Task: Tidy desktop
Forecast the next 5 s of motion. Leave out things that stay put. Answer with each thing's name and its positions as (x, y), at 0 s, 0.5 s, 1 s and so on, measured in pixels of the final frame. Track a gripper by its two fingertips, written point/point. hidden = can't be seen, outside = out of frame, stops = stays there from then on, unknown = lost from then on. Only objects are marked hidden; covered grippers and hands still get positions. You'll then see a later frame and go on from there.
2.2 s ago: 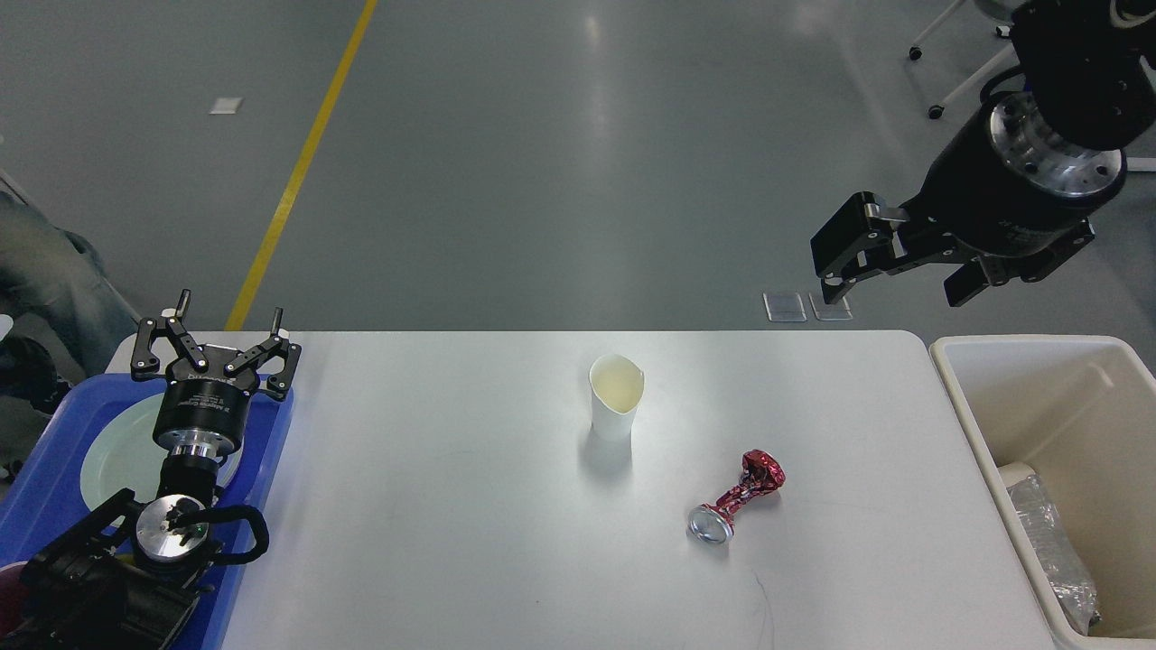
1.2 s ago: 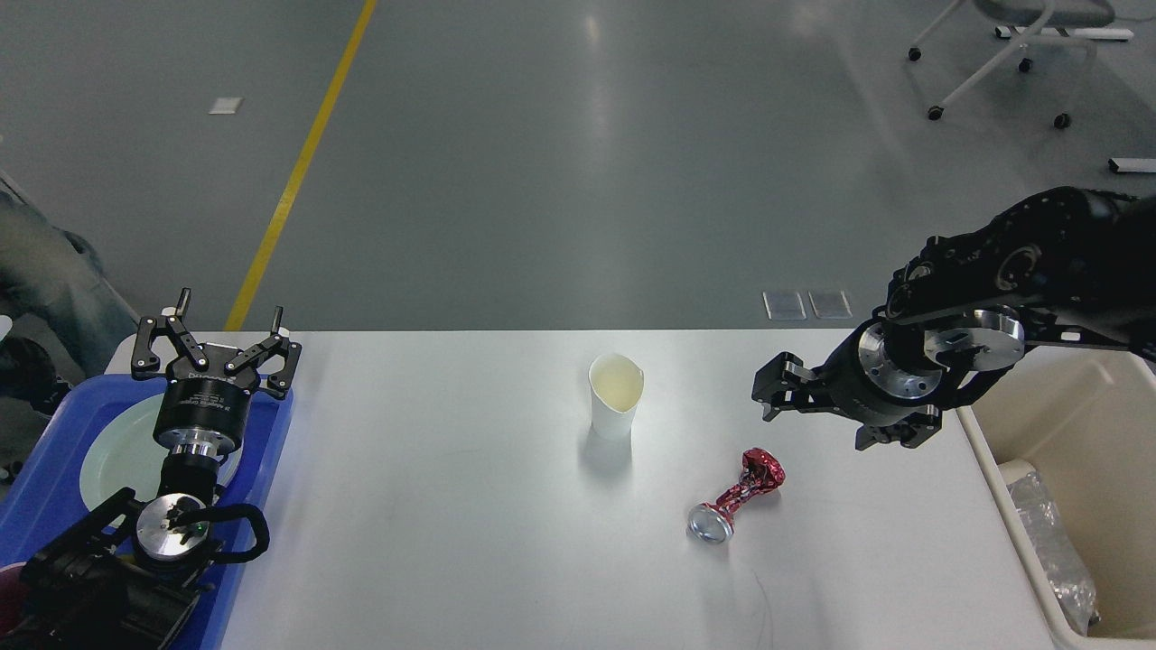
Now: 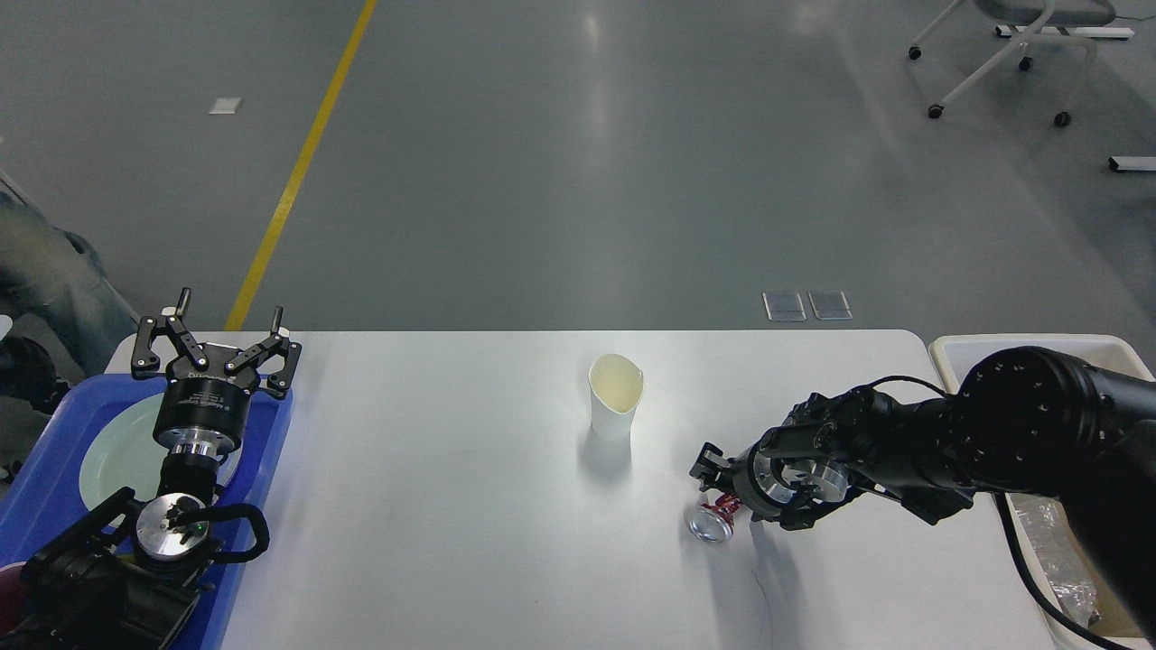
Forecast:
crushed red can: (737, 497) (760, 493) (795, 486) (900, 405) (997, 399) (1087, 442) (1136, 486) (1127, 533) (1108, 563) (1095, 586) (1093, 594)
robot's right gripper: (710, 493)/(742, 511) (729, 515)/(729, 515) (794, 493)/(794, 493) (904, 396)/(904, 396) (974, 384)/(974, 384) (1143, 416)/(1143, 416) (1154, 480)/(1154, 480) (1151, 530)/(1151, 530) (1093, 530)/outside (1090, 503)/outside (1047, 461)/(1138, 488)

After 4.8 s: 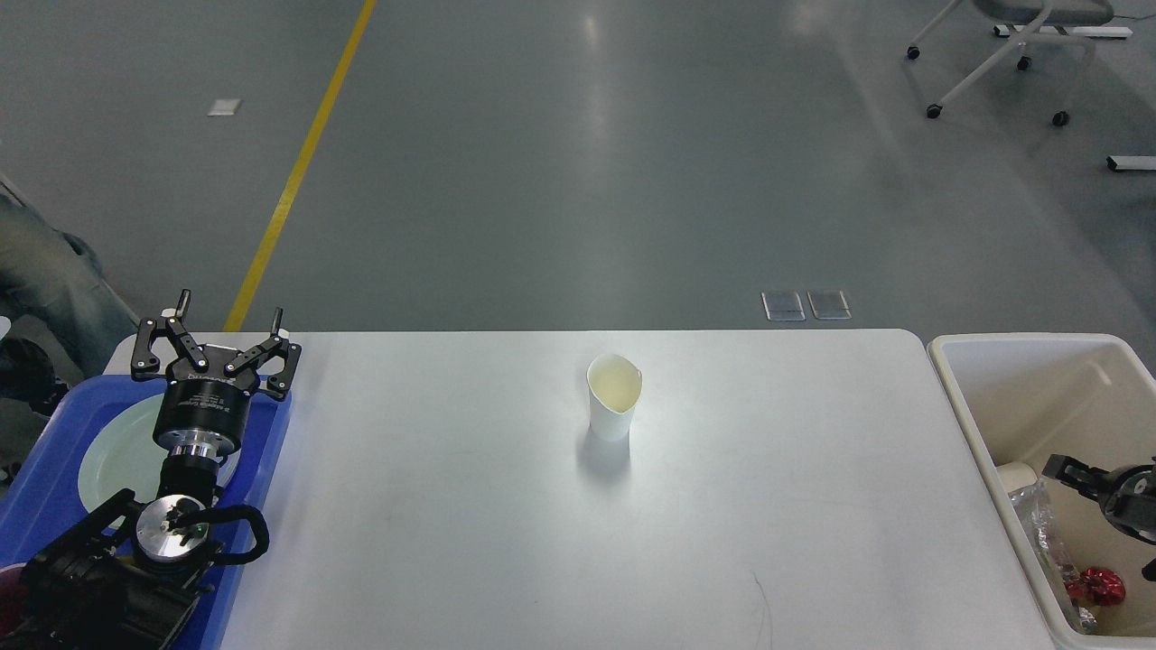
white paper cup: (616, 397) (616, 397) (616, 397) (616, 397) (616, 397) (616, 397) (616, 397) (616, 397) (618, 399) (613, 408) (660, 388)
robot's right gripper: (1073, 480)/outside (981, 397)/(1080, 396) (857, 329)/(971, 332) (845, 301)/(963, 303) (769, 316)/(860, 328) (674, 369)/(747, 386) (620, 395)/(686, 416) (606, 392)/(664, 411) (628, 411)/(649, 418) (629, 431)/(629, 431) (674, 412)/(674, 412)

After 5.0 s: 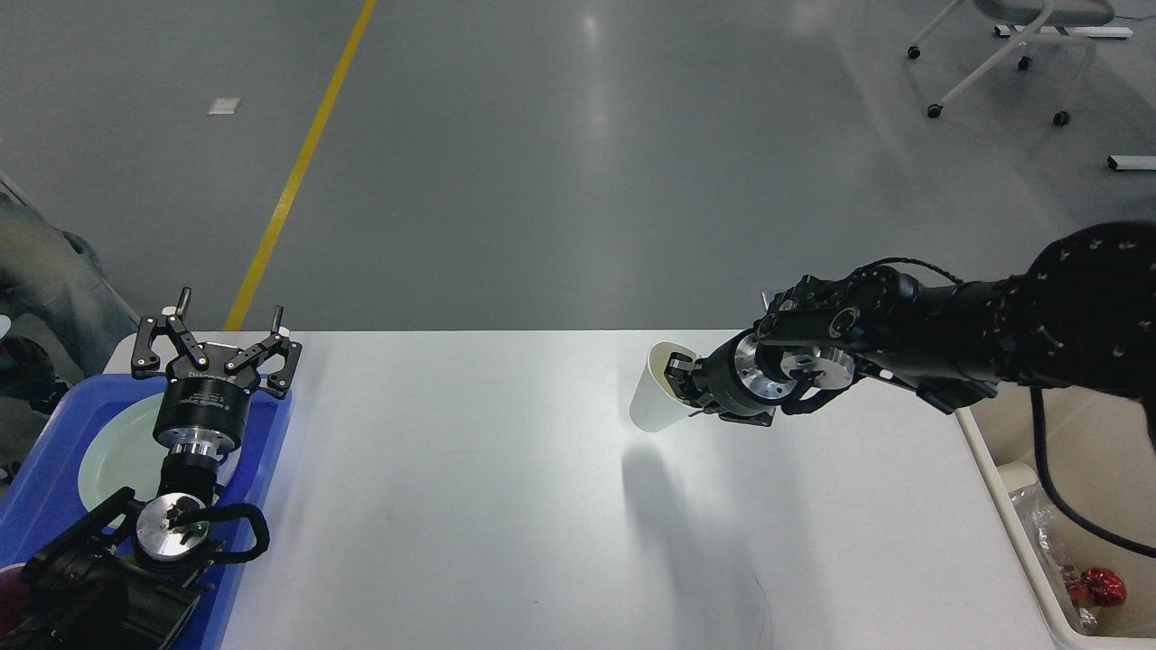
white paper cup: (663, 386) (784, 388) (899, 373) (1098, 425) (1096, 500) (1072, 533) (1075, 543) (1061, 541) (1058, 540) hidden hidden
robot's right gripper: (678, 411)/(678, 411) (828, 403)/(828, 403) (934, 395)/(934, 395) (1151, 453)/(1151, 453) (1115, 527)/(1115, 527) (1102, 555)/(1102, 555) (1099, 524)/outside (1097, 519)/outside (1103, 479)/outside (1026, 272)/(1003, 340) (946, 233)/(877, 282)

